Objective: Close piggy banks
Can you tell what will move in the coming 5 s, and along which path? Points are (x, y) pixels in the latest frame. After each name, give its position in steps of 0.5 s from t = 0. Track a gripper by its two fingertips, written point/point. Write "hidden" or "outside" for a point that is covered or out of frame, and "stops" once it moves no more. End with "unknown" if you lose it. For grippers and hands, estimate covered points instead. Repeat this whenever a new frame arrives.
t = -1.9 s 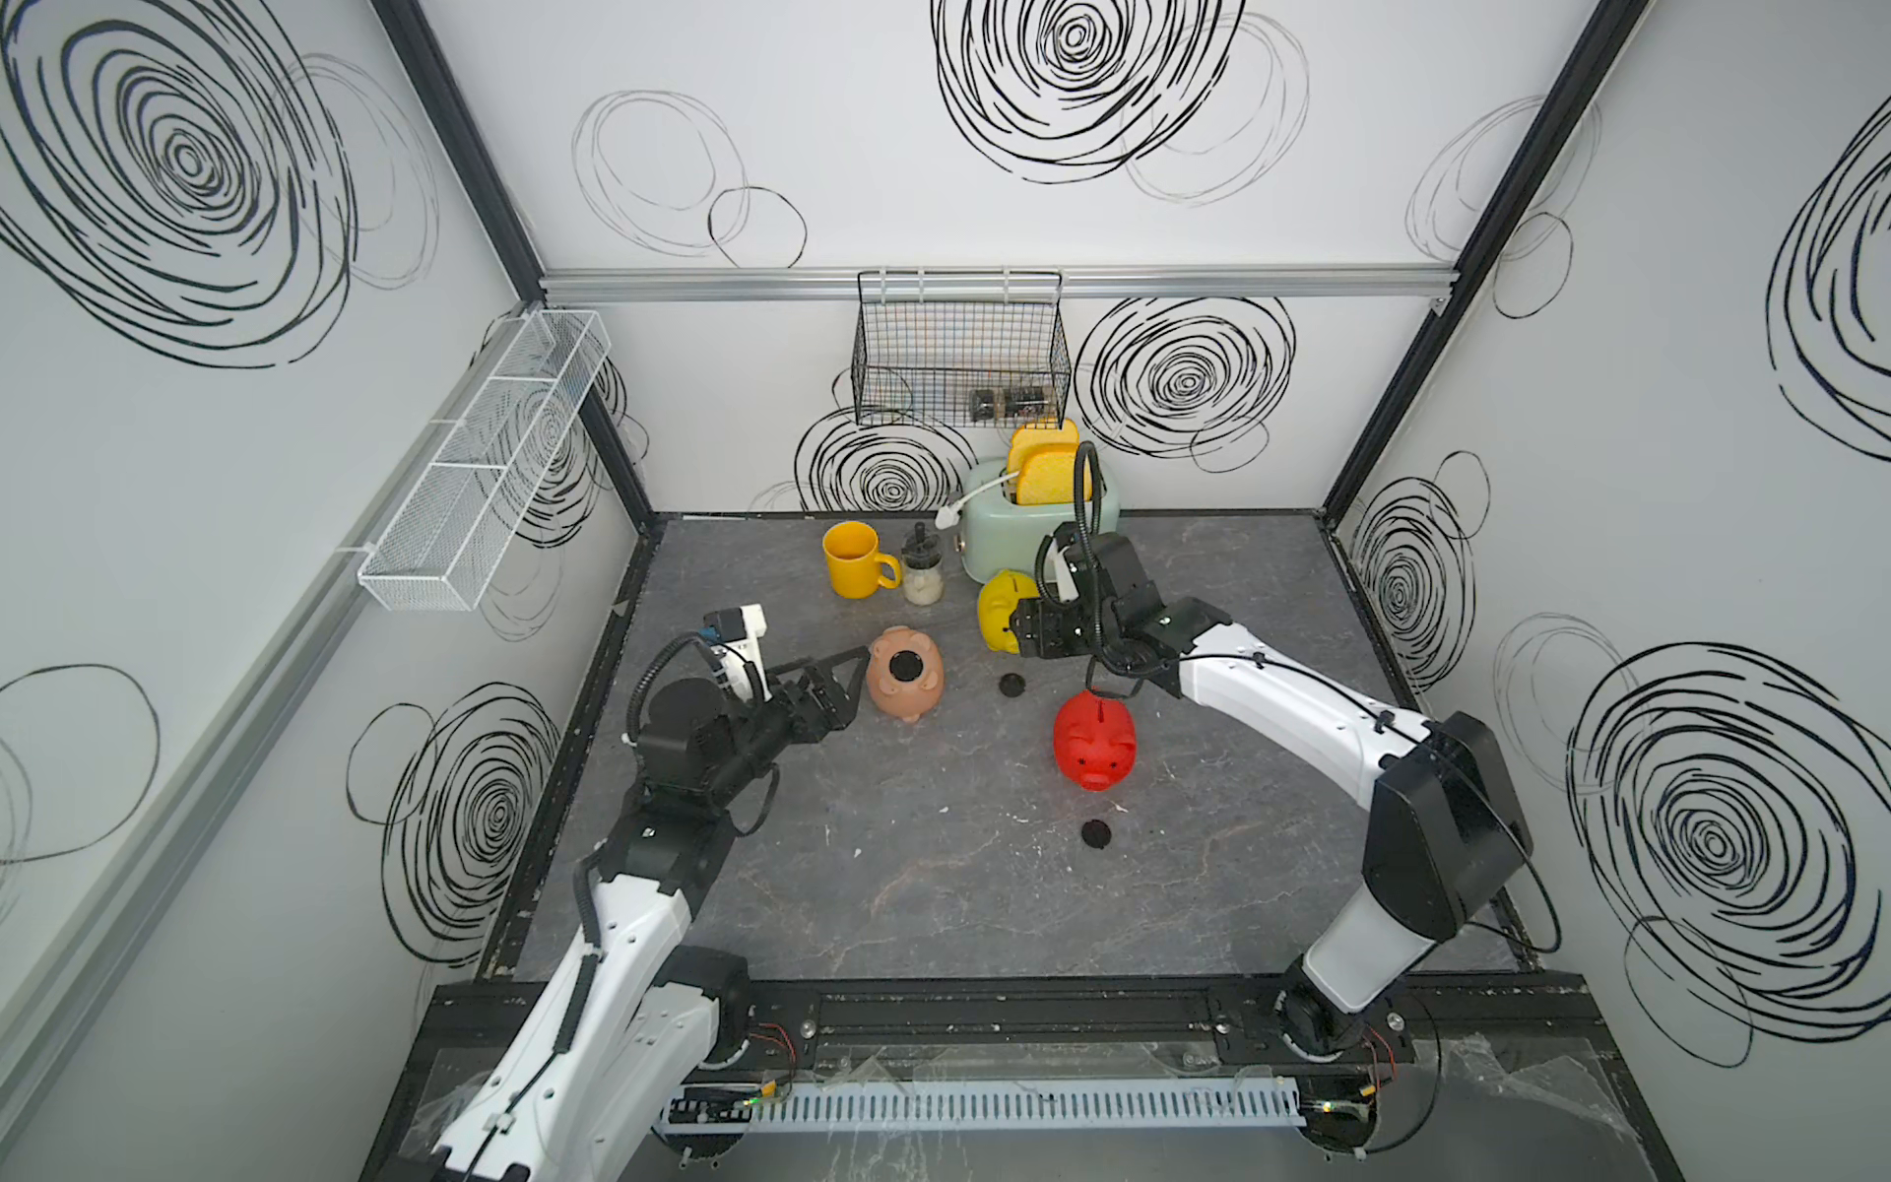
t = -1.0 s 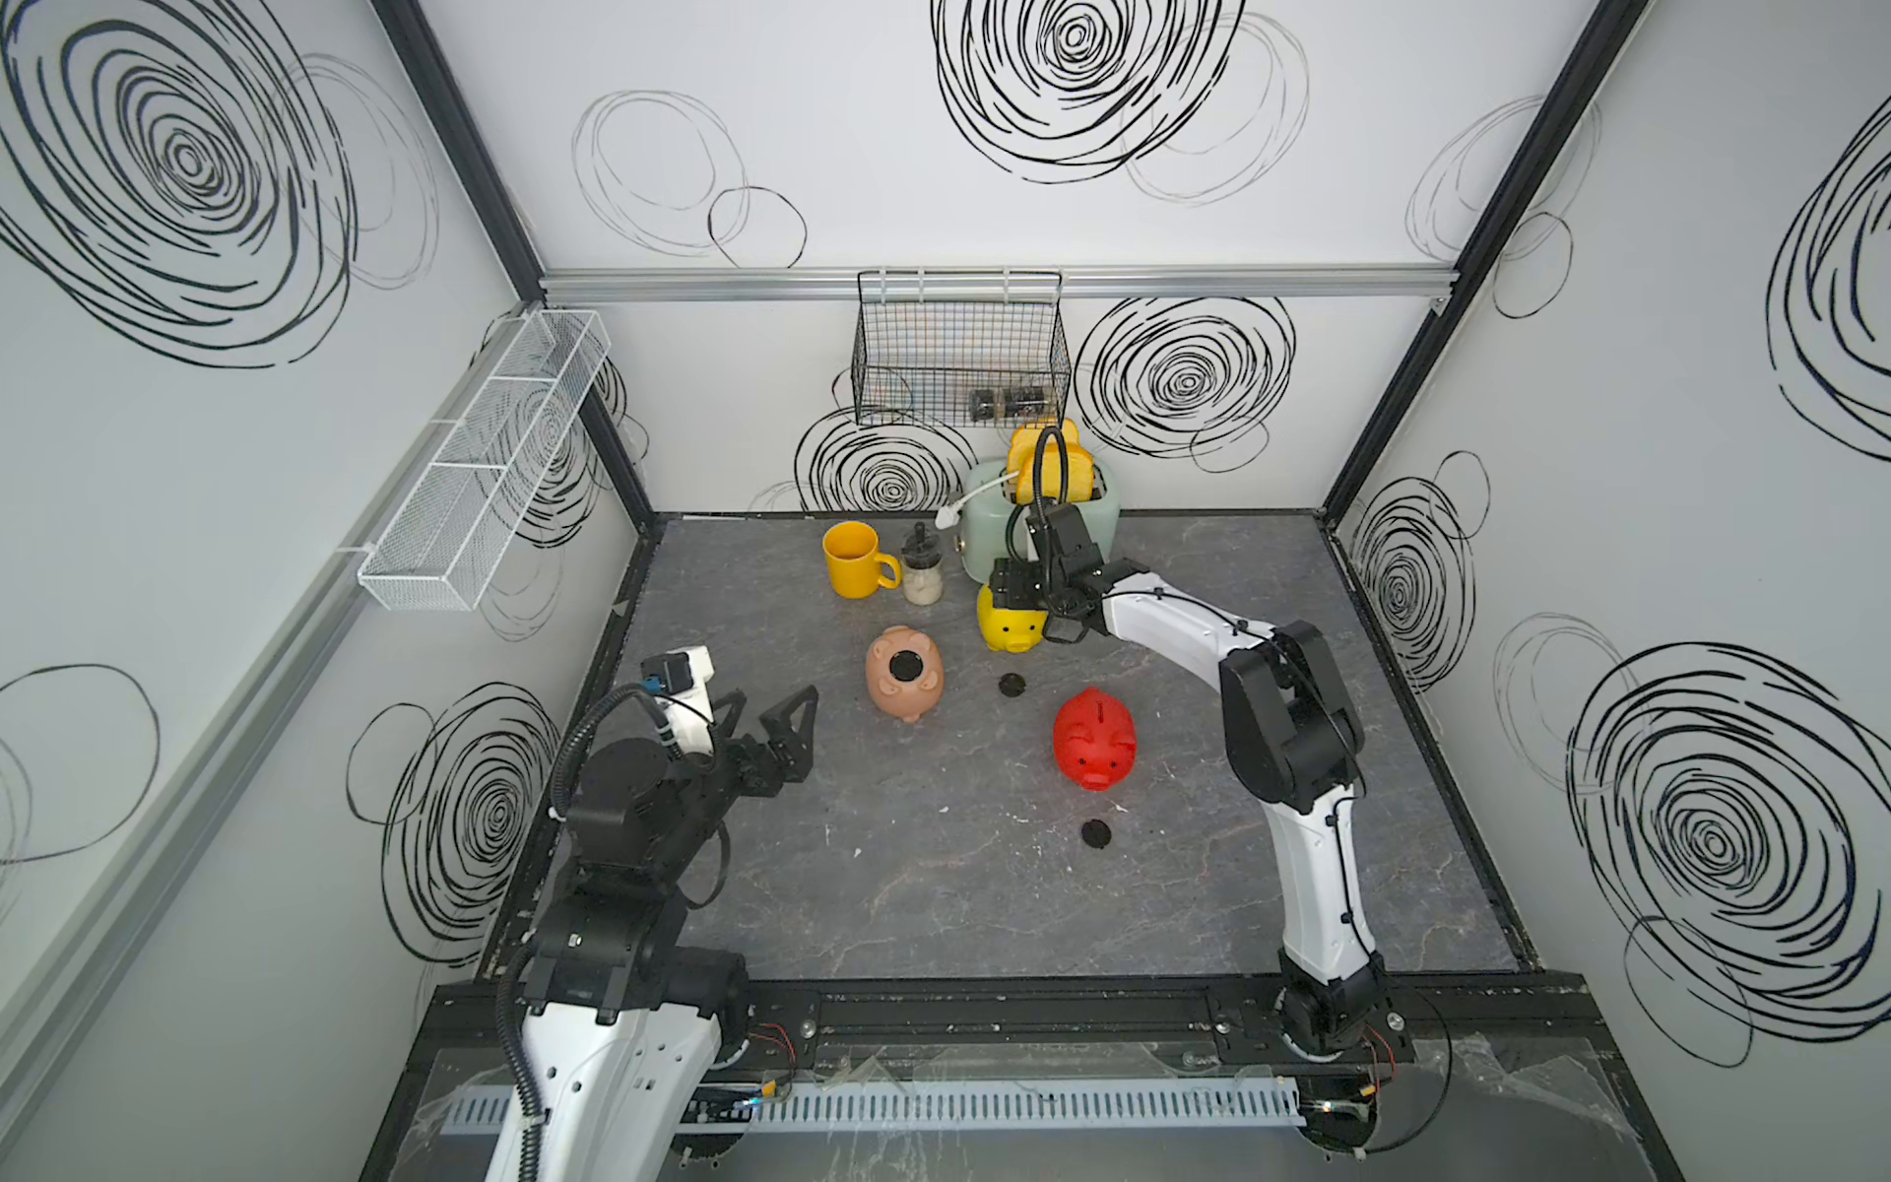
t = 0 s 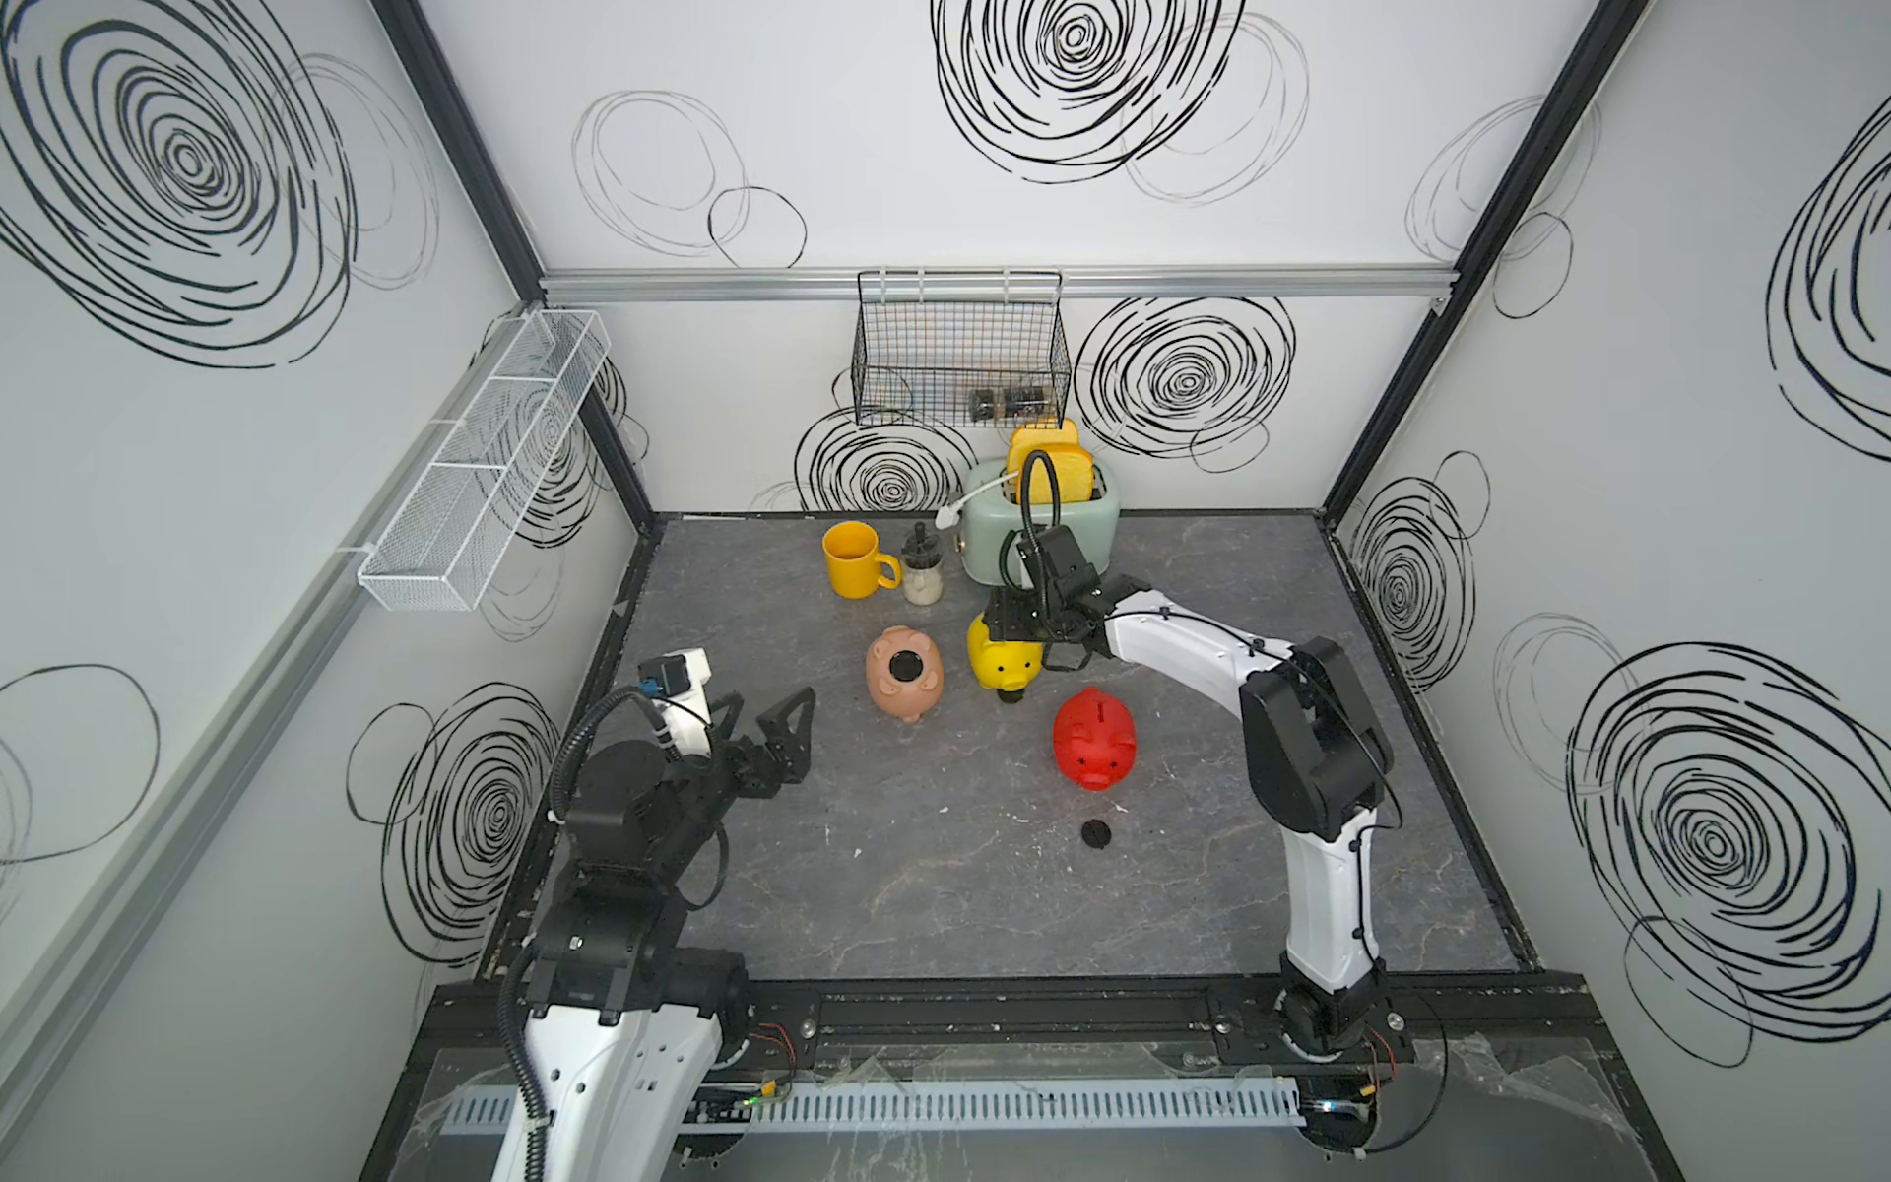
yellow piggy bank: (1004, 650) (998, 693) (992, 737) (989, 783) (987, 807) stops
black round plug: (1011, 691) (1004, 734) (998, 778) (995, 824) (993, 849) stops
robot's left gripper: (741, 696)/(810, 692) (743, 696)/(812, 693) (750, 698)/(819, 696) (754, 699)/(823, 698) (767, 703)/(837, 705) (788, 712)/(858, 718) (869, 754)/(931, 774) (928, 804)/(987, 823) (945, 812)/(995, 821) stops
robot's right gripper: (986, 617)/(1029, 618) (980, 647)/(1024, 646) (973, 706)/(1018, 705) (970, 751)/(1017, 751) (973, 772)/(1020, 775) (981, 772)/(1032, 775) (1036, 700)/(1082, 692) (1039, 732)/(1080, 714) (1030, 747)/(1065, 725) (1021, 759)/(1054, 737) (1007, 775)/(1036, 754)

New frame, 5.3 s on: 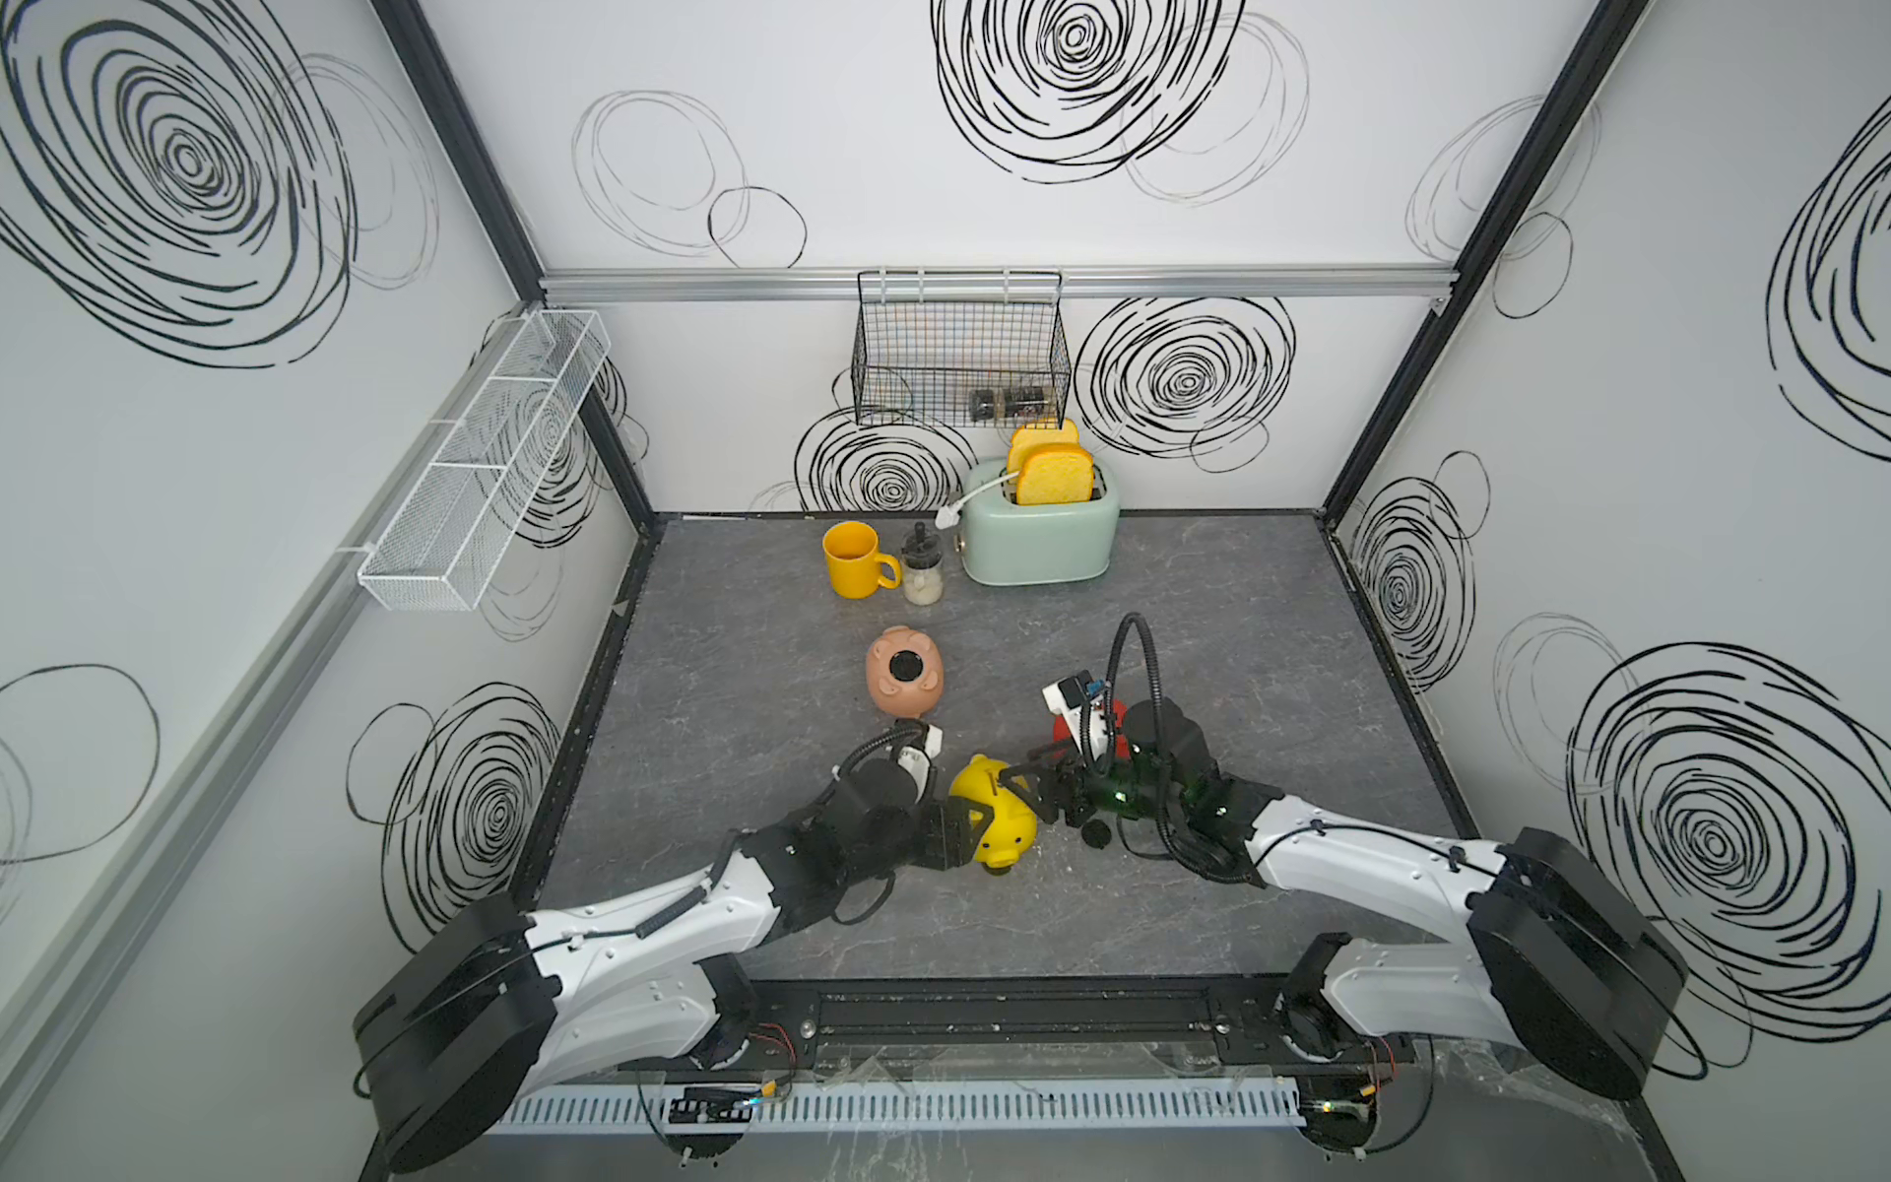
yellow piggy bank: (993, 813) (990, 804) (990, 801) (987, 798) (984, 798) (980, 796) (972, 793) stops
robot's left gripper: (950, 808)/(990, 812) (950, 802)/(983, 804) (950, 800)/(976, 800) (945, 798)/(967, 797) (937, 796)/(958, 795) (930, 793)/(950, 791) (925, 790)/(945, 788) (905, 817)/(926, 814) (904, 819)/(925, 816) (894, 813)/(916, 808) (897, 794)/(920, 790)
robot's right gripper: (999, 779)/(1026, 759) (991, 785)/(1017, 767) (989, 784)/(1016, 766) (989, 782)/(1016, 764) (988, 783)/(1016, 766) (982, 781)/(1011, 762) (980, 779)/(1011, 760) (980, 779)/(1011, 759) (980, 779)/(1010, 759) (967, 787)/(997, 766) (962, 787)/(994, 764)

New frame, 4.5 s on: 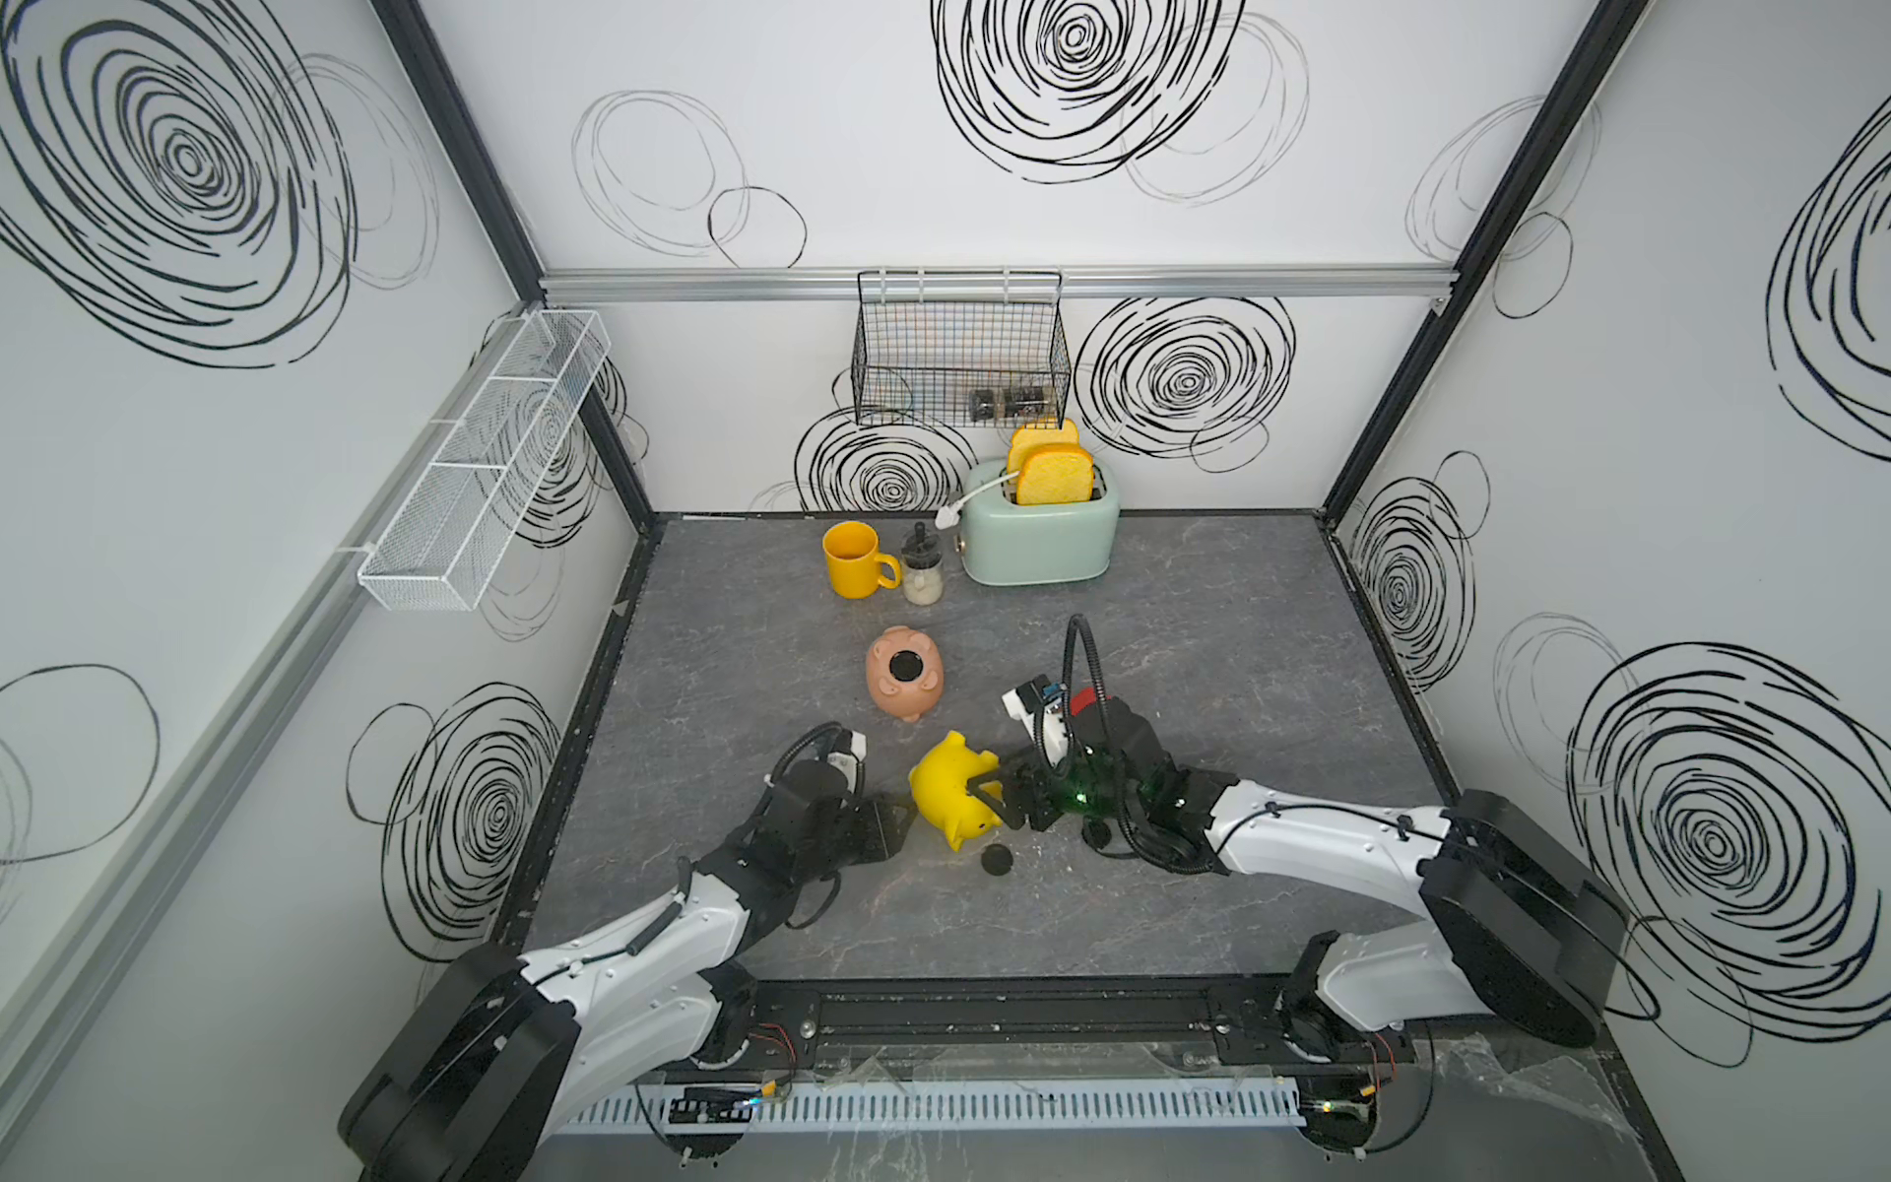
robot's right gripper: (967, 787)/(997, 766) (962, 787)/(994, 764) (979, 749)/(1020, 742) (966, 741)/(1009, 740) (945, 741)/(987, 739) (932, 746)/(975, 740) (921, 742)/(965, 735) (908, 741)/(951, 733) (895, 746)/(939, 736) stops

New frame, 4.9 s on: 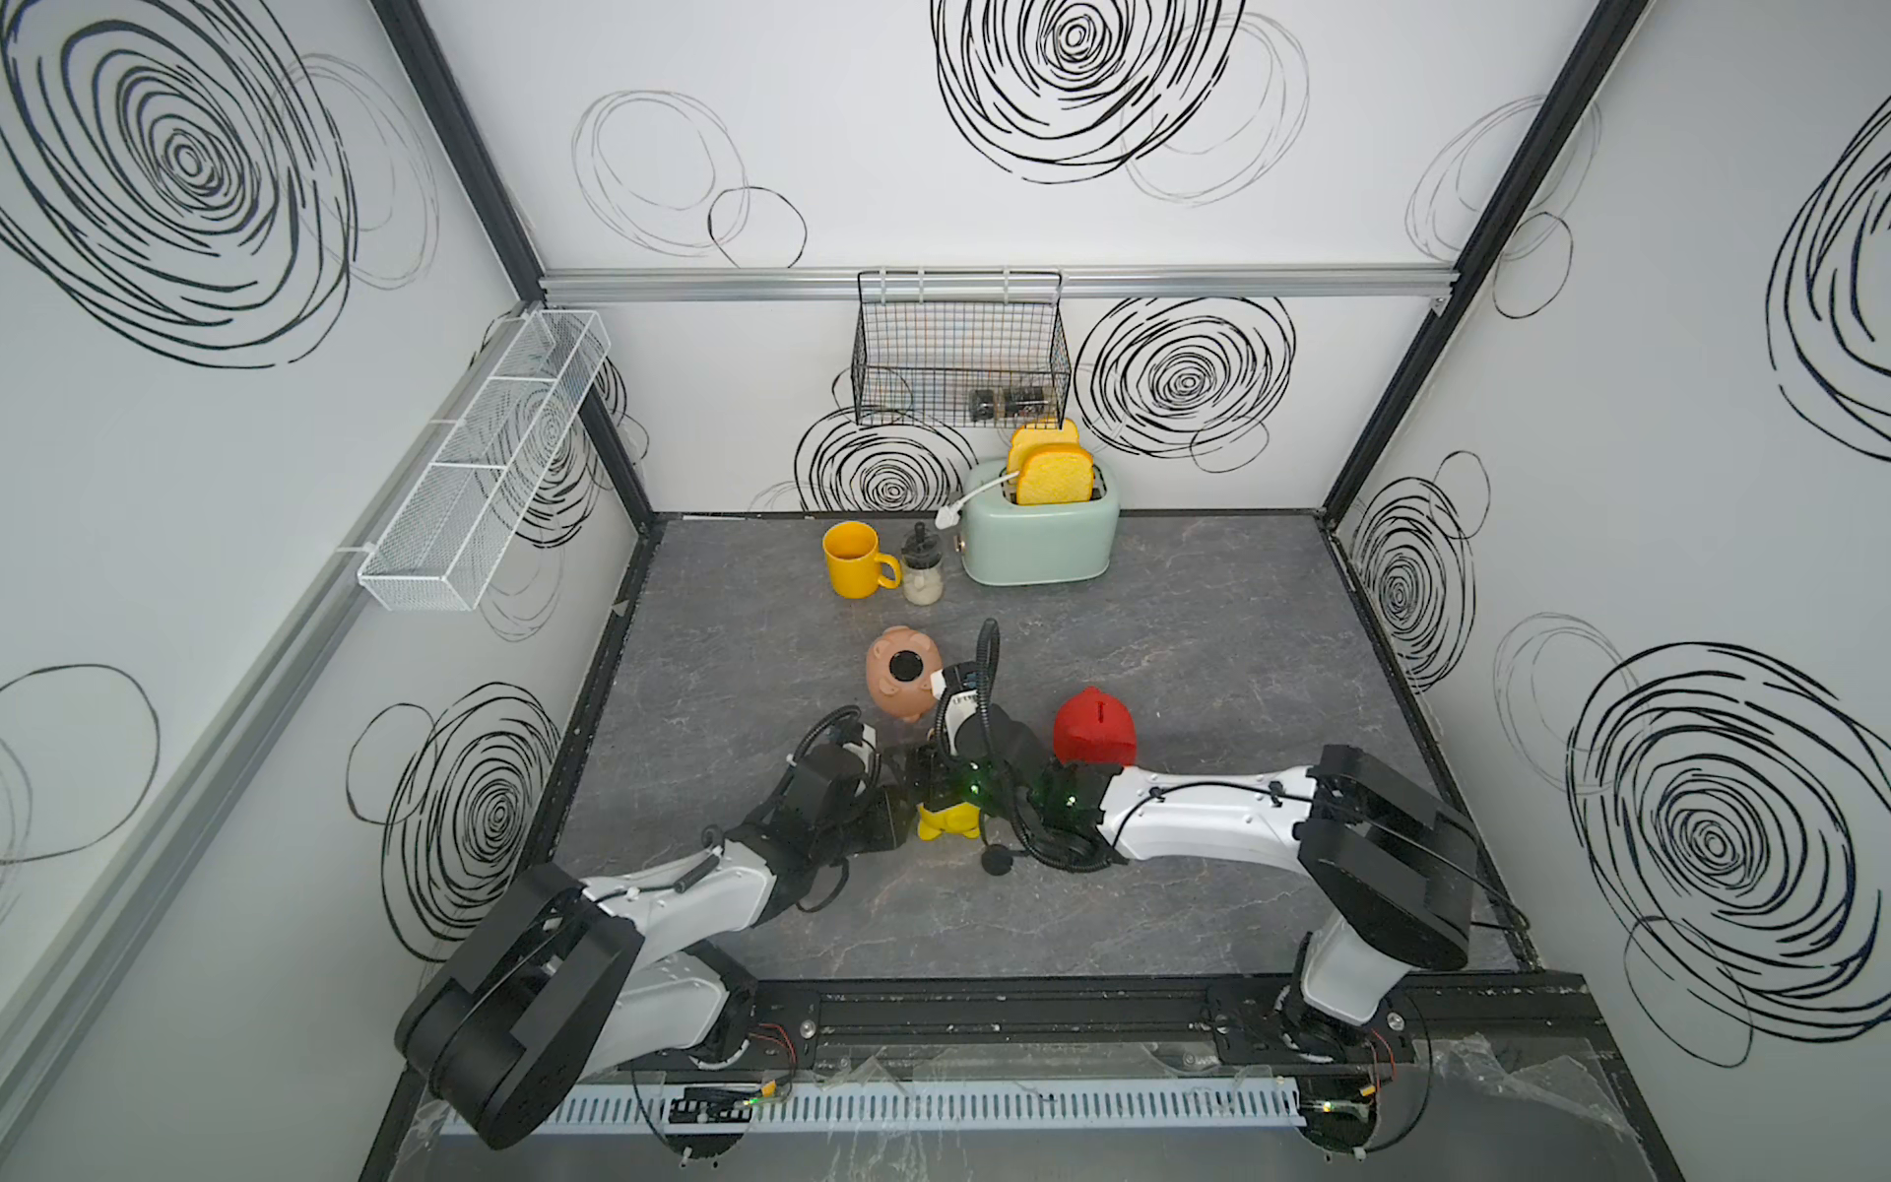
robot's left gripper: (894, 808)/(919, 805) (894, 806)/(918, 803) (892, 809)/(917, 806) (888, 813)/(915, 810) (881, 808)/(910, 804) (871, 809)/(902, 805) (865, 768)/(900, 763) (813, 716)/(882, 715) (788, 721)/(859, 719) stops
robot's right gripper: (885, 756)/(928, 744) (889, 760)/(933, 748) (898, 748)/(943, 734) (940, 736)/(985, 723) (954, 752)/(1002, 736) (950, 781)/(1000, 759) (935, 823)/(993, 789) (937, 830)/(1000, 796) (936, 840)/(1001, 807) (935, 837)/(1000, 809) (951, 835)/(1012, 811)

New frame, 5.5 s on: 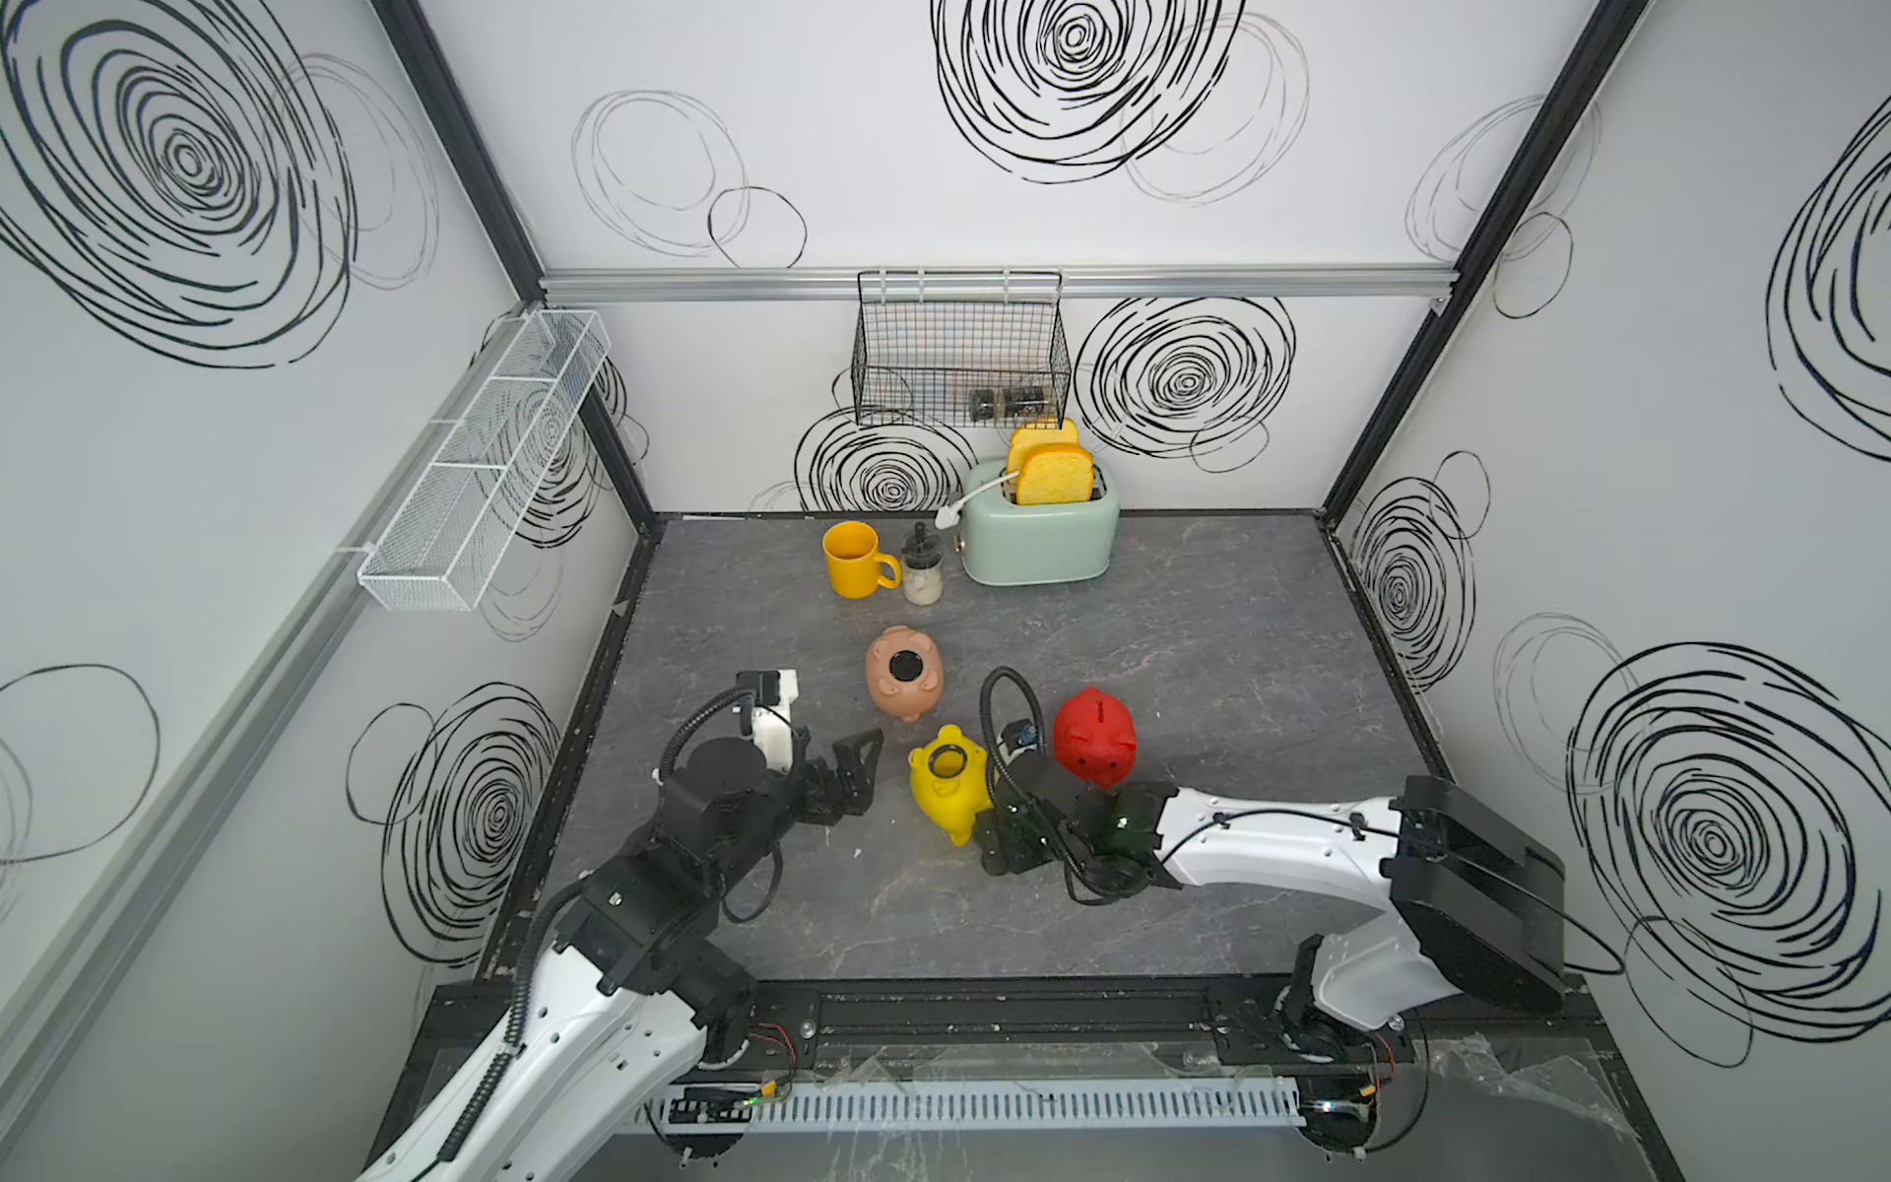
robot's left gripper: (810, 733)/(880, 734) (905, 742)/(963, 753) (933, 707)/(973, 711) (935, 706)/(964, 708) (934, 718)/(962, 720) (924, 713)/(954, 715) (914, 718)/(944, 718) (917, 717)/(945, 717) (916, 727)/(944, 726) (903, 734)/(932, 733) (883, 723)/(909, 718)

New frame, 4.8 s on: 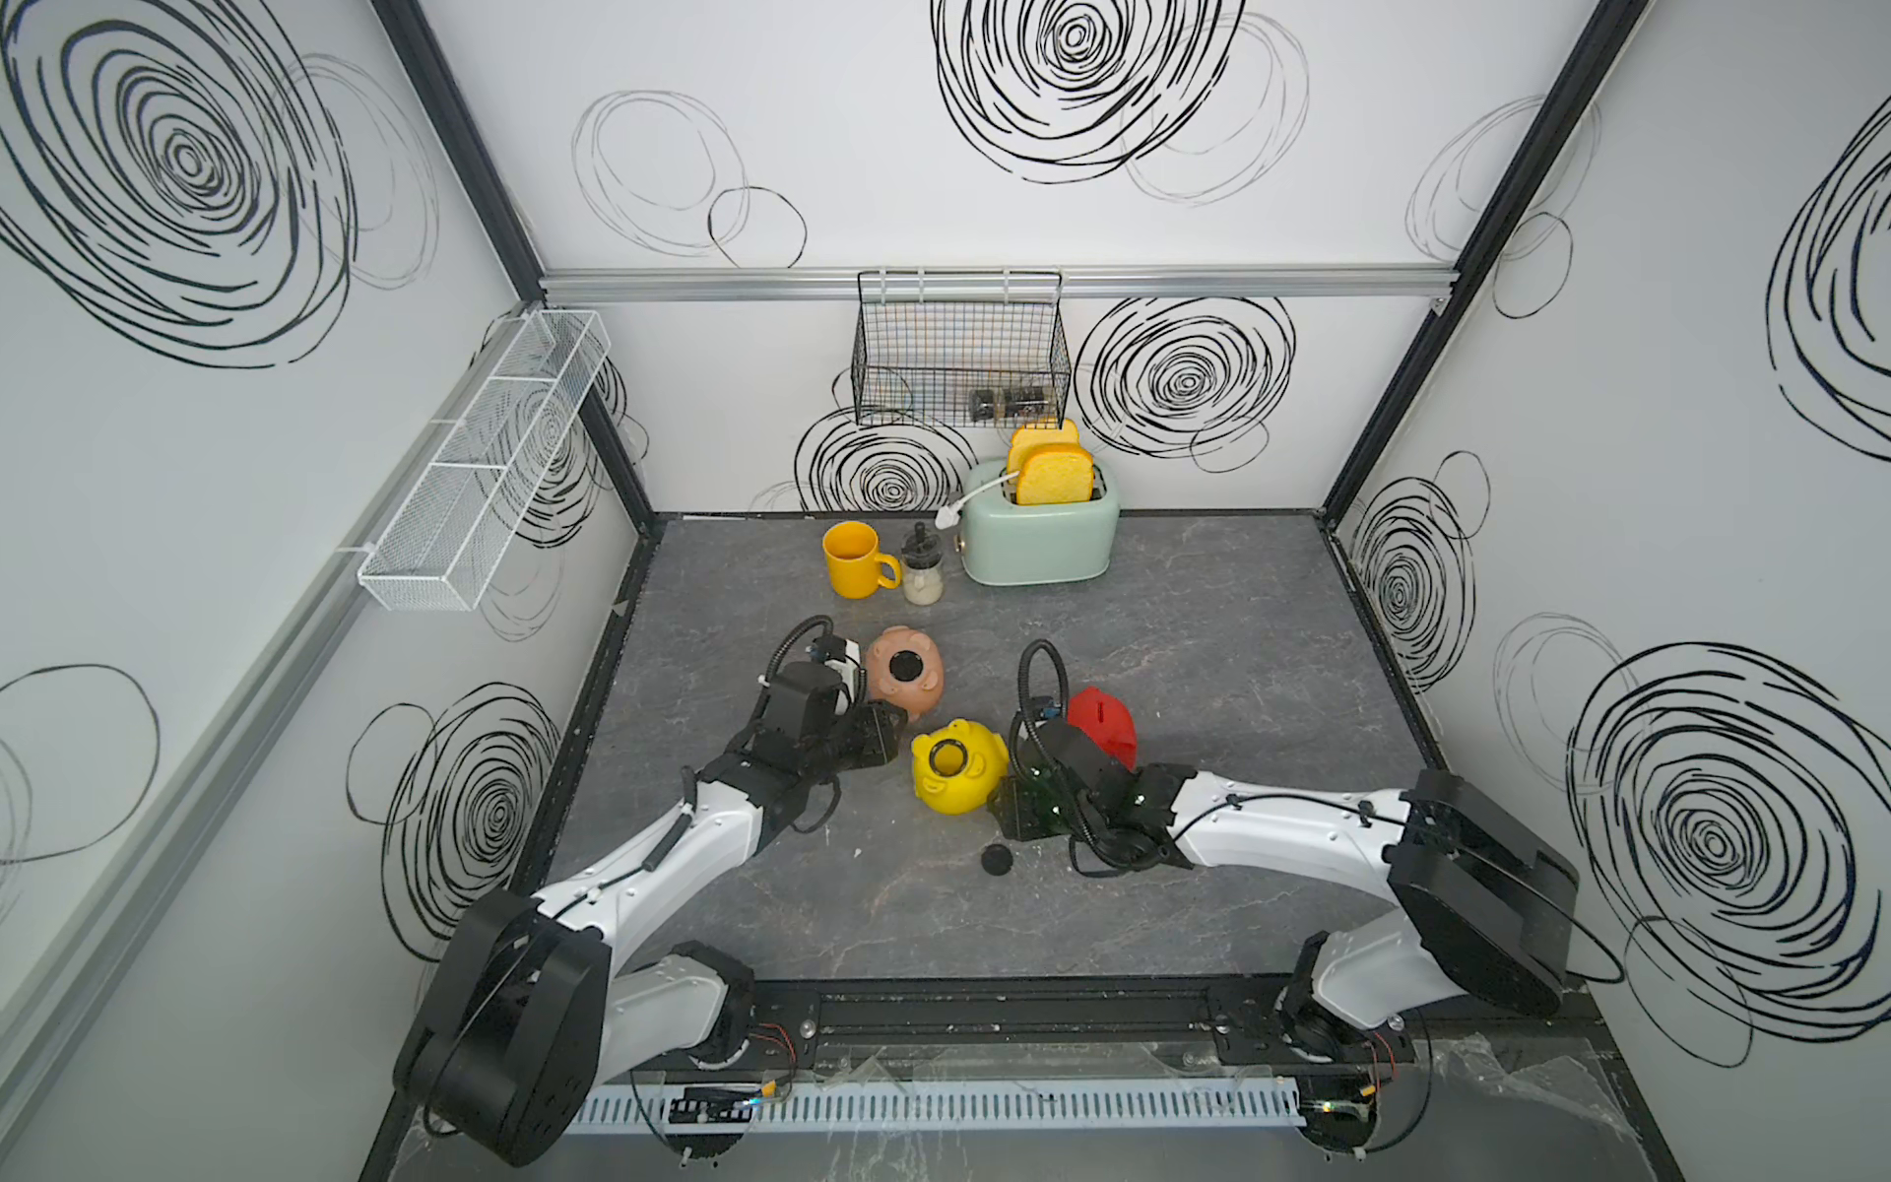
robot's left gripper: (881, 722)/(908, 717) (892, 734)/(916, 730) (900, 759)/(923, 756) (900, 766)/(925, 763) (900, 742)/(925, 739) (907, 743)/(932, 740) (915, 757)/(942, 755) (910, 751)/(937, 749) (913, 747)/(940, 744) (922, 752)/(950, 750) (914, 766)/(942, 764)
robot's right gripper: (988, 802)/(1025, 797) (977, 816)/(1014, 809) (977, 805)/(1014, 800) (987, 800)/(1018, 795) (1010, 786)/(1039, 784) (1019, 777)/(1047, 775) (1021, 775)/(1049, 774) (1028, 758)/(1056, 758) (1025, 739)/(1052, 739) (1023, 734)/(1049, 732) (1013, 750)/(1038, 746)

